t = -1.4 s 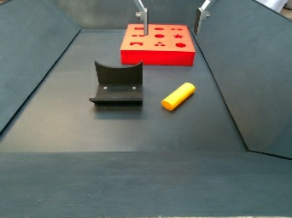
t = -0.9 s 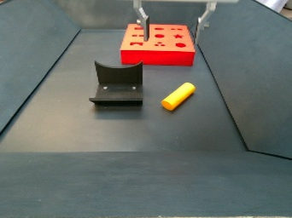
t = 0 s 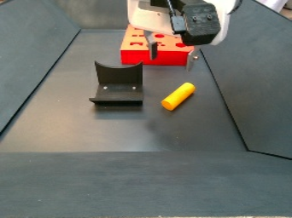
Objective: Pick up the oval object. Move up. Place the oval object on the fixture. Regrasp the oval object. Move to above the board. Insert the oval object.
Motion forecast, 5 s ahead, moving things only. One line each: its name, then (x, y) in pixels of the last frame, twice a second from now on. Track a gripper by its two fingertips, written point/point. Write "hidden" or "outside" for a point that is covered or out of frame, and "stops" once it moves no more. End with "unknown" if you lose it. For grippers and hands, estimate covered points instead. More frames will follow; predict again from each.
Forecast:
yellow oval peg: (178, 96) (178, 96) (178, 96) (178, 96) (178, 97) (179, 97) (178, 97) (177, 95) (179, 86) (182, 69) (185, 47)
gripper: (155, 59)/(186, 68) (166, 73)/(195, 83) (164, 82)/(192, 93) (168, 85)/(195, 95) (171, 86)/(199, 97) (178, 89)/(191, 94) (178, 89)/(191, 94) (177, 88)/(190, 92) (178, 79)/(192, 83) (180, 64)/(194, 68) (183, 42)/(199, 47)

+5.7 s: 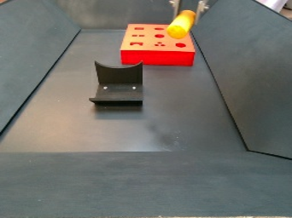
yellow oval peg: (181, 25) (166, 20) (142, 20) (125, 28) (116, 30) (117, 31) (119, 42) (119, 69) (119, 76) (118, 79) (118, 79)
gripper: (176, 20)/(194, 23) (156, 17)/(173, 19) (135, 17)/(152, 19) (118, 22)/(136, 24) (107, 21)/(125, 23) (109, 20)/(126, 20) (110, 29)/(127, 29) (111, 58)/(126, 57) (110, 68)/(125, 68) (100, 65)/(133, 65) (95, 42)/(132, 42)

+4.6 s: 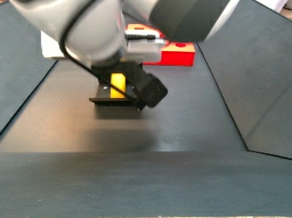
gripper: (99, 61)/(133, 61) (94, 36)/(131, 36) (93, 11)/(131, 10) (95, 6)/(133, 4) (95, 9)/(133, 5) (95, 10)/(134, 6) (95, 8)/(135, 5) (95, 6)/(136, 4) (98, 18)/(137, 14) (103, 48)/(139, 44) (105, 69)/(138, 66)

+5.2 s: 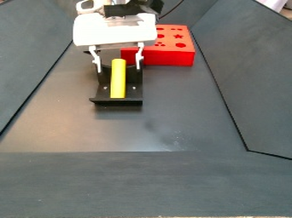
yellow oval peg: (118, 79) (120, 78) (126, 61) (134, 32) (145, 4) (152, 0) hidden hidden hidden (148, 0) (148, 5)
gripper: (104, 74)/(137, 71) (113, 73)/(128, 72) (118, 56)/(135, 55) (125, 24)/(145, 24) outside outside outside outside outside outside outside

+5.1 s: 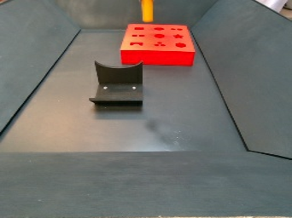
yellow oval peg: (147, 6) (152, 13) (154, 11) (156, 9) (156, 11) (157, 12) (157, 14) (157, 14) (158, 15) (158, 16) (159, 20)
gripper: outside (146, 6)/(156, 6) (147, 9)/(157, 8) (150, 6)/(160, 5) (151, 6)/(161, 5) (152, 10)/(162, 9) (150, 10)/(161, 9) (149, 10)/(159, 9) (153, 10)/(163, 9) (152, 12)/(162, 11) (154, 16)/(164, 15)

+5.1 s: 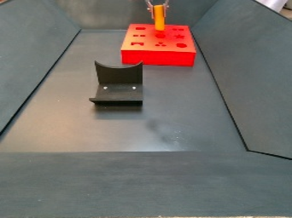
yellow oval peg: (160, 20) (158, 20) (156, 20) (157, 21) (158, 22) (157, 23) (156, 23) (154, 24) (152, 26) (153, 28) (155, 30)
red board with shaped holes: (159, 45) (157, 45) (155, 44) (156, 44) (156, 45) (155, 46) (155, 47) (153, 48) stops
gripper: (154, 17)/(164, 16) (153, 17)/(163, 16) (150, 17)/(160, 16) (152, 18)/(162, 17) (153, 19)/(163, 18) (151, 21)/(162, 20) (151, 21)/(161, 20) (148, 22)/(158, 21) (145, 23)/(156, 22) (151, 28)/(162, 28) (152, 29)/(163, 29)

